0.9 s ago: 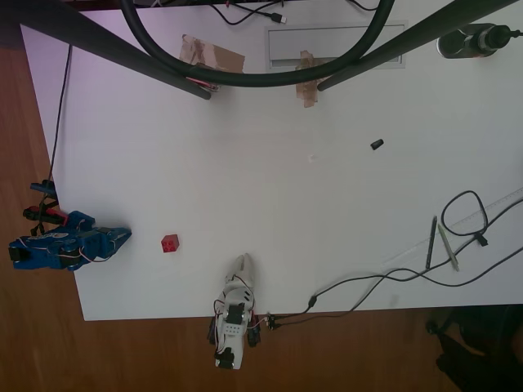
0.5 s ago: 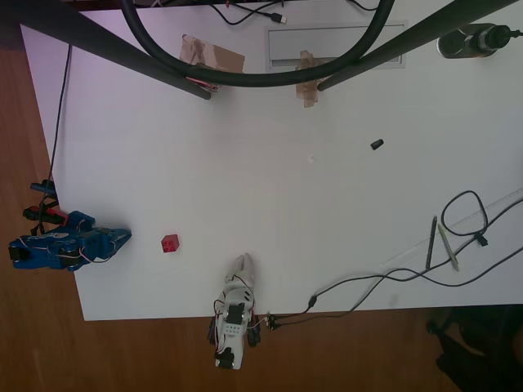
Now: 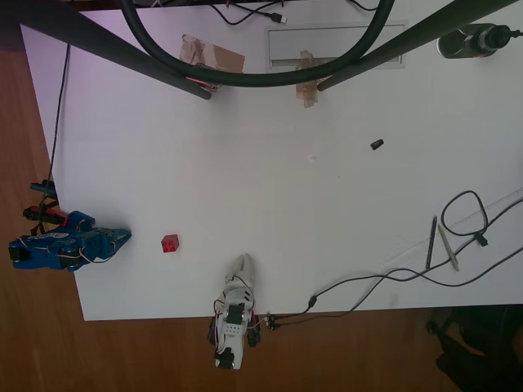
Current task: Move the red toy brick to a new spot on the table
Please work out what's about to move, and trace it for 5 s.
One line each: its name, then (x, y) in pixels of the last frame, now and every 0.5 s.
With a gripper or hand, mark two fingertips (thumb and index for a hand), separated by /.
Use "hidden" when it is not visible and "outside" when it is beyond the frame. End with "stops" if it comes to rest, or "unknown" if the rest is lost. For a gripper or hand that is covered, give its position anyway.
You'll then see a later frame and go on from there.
red toy brick: (170, 243) (170, 243) (170, 243) (170, 243) (170, 243) (170, 243) (168, 260) (141, 290) (112, 312) (108, 310) (105, 310)
human hand: outside outside outside outside outside (105, 10)/(117, 7) (106, 9)/(113, 19) (71, 27)/(77, 40) (37, 42)/(46, 52) (43, 31)/(52, 42) (47, 24)/(56, 36)
gripper: (133, 233)/(133, 233) (133, 234)/(133, 234) (148, 242)/(148, 242) (168, 254)/(168, 240) (172, 258)/(173, 239) (172, 252)/(173, 238) (172, 254)/(173, 246) (145, 312)/(151, 307) (103, 314)/(111, 311) (95, 326)/(110, 319) (141, 296)/(145, 285)

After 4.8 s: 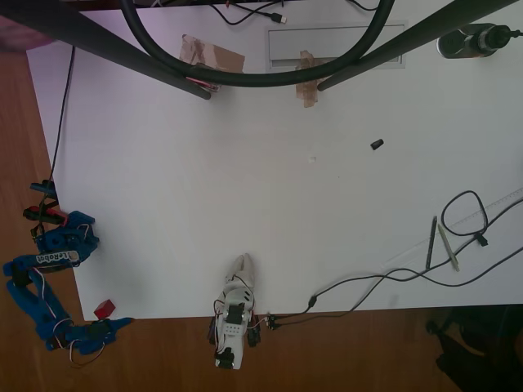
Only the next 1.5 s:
gripper: (119, 342)/(133, 331) (139, 244)/(139, 243) (132, 234)/(132, 233) (133, 232)/(133, 231)

